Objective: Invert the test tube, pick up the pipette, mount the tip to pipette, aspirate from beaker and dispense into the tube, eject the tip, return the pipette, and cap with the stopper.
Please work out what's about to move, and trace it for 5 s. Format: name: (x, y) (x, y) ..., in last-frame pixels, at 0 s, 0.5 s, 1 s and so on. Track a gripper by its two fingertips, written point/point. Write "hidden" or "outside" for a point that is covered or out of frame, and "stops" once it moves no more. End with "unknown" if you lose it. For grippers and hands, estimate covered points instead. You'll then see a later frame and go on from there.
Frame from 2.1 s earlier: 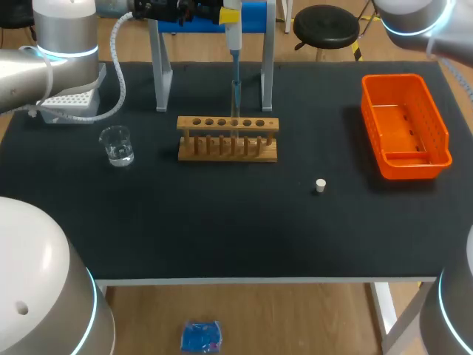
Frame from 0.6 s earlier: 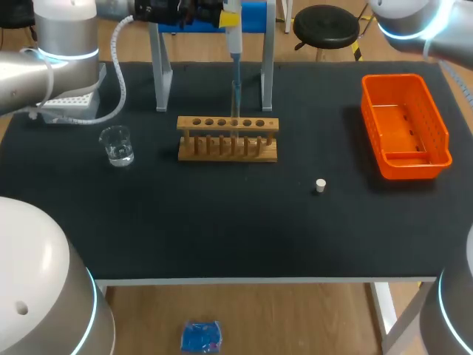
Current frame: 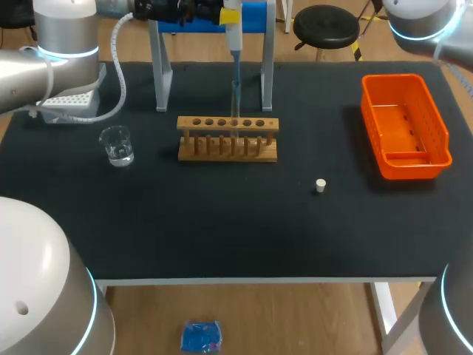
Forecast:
white and blue pipette with tip: (234, 30) (234, 30) (234, 30) (234, 30) (234, 30) (234, 30) (234, 28) (234, 24) (233, 20) (233, 13) (234, 10)
robot's left gripper: (241, 8)/(240, 13) (241, 8)/(240, 13) (241, 8)/(240, 13) (241, 8)/(240, 13) (241, 8)/(240, 13) (241, 8)/(240, 13) (241, 7)/(240, 13) (241, 3)/(240, 9) outside/(239, 4) outside outside
robot's right gripper: outside outside (278, 58)/(282, 26) (268, 94)/(272, 65) (262, 105)/(266, 77) stops

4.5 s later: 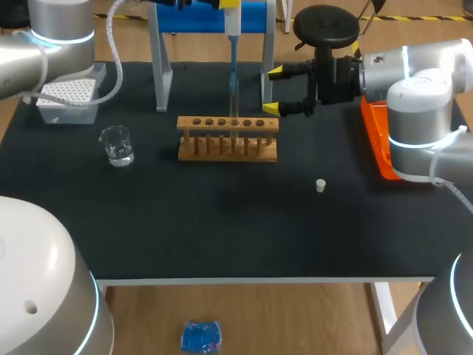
white and blue pipette with tip: (233, 13) (234, 10) (235, 6) (236, 2) (226, 0) (209, 17) (218, 53) (227, 72) (231, 77) (236, 82) (237, 84)
robot's left gripper: outside outside outside outside outside outside (226, 35)/(225, 43) (243, 51)/(243, 59) (241, 55)/(241, 63) (245, 59)/(245, 67) (245, 60)/(245, 68)

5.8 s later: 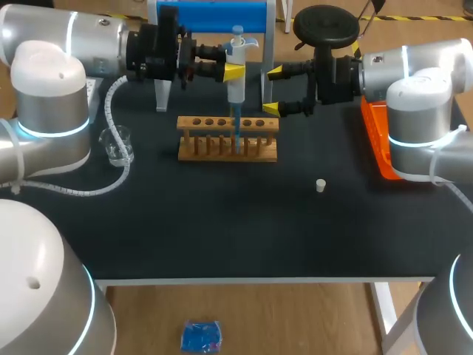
robot's right gripper: (261, 106)/(265, 78) (261, 107)/(265, 78) (267, 115)/(267, 85) (285, 125)/(281, 94) (259, 118)/(257, 91) (240, 107)/(240, 80) (229, 99)/(232, 72) (222, 91)/(226, 63) (219, 85)/(222, 67) (219, 81)/(220, 74) (221, 80)/(222, 73)

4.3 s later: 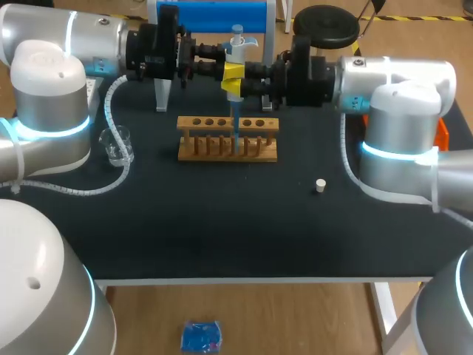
white and blue pipette with tip: (236, 84) (238, 83) (242, 83) (275, 81) (325, 70) (374, 63) (411, 62) (430, 64) (435, 67) stops
robot's left gripper: (244, 59)/(245, 67) (246, 58)/(246, 69) (245, 49)/(246, 78) stops
robot's right gripper: (219, 81)/(220, 73) (220, 81)/(221, 73) (225, 81)/(226, 73) (257, 80)/(256, 72) (311, 69)/(308, 61) (363, 59)/(360, 51) (402, 58)/(399, 51) (423, 61)/(420, 54) (426, 64)/(423, 56) stops

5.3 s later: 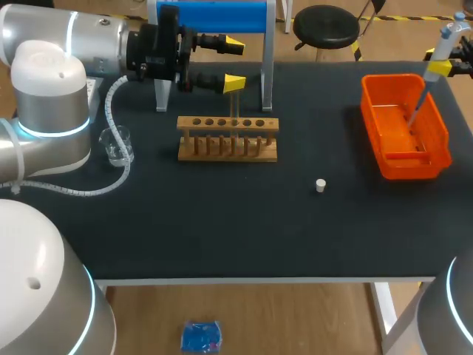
robot's left gripper: (245, 49)/(246, 78) (269, 30)/(273, 58) (324, 4)/(335, 31) outside/(385, 25) outside/(419, 21) outside/(427, 20) (413, 3)/(421, 14) (417, 8)/(417, 8) (427, 11)/(427, 11) (434, 16)/(434, 16) (442, 19)/(442, 19)

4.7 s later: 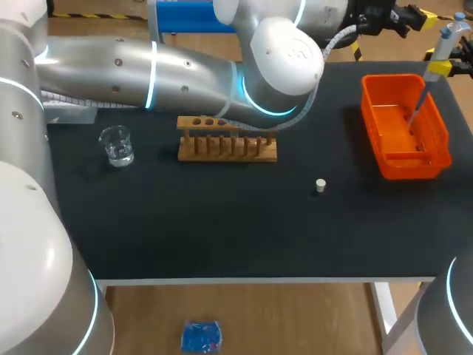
robot's left gripper: (436, 17)/(436, 17) (445, 17)/(445, 17) (446, 14)/(446, 14) (447, 15)/(447, 15) (445, 16)/(445, 16) (450, 21)/(450, 21) (447, 19)/(447, 19) (446, 24)/(446, 24) (447, 18)/(447, 18) (455, 13)/(455, 13) (451, 19)/(451, 19)

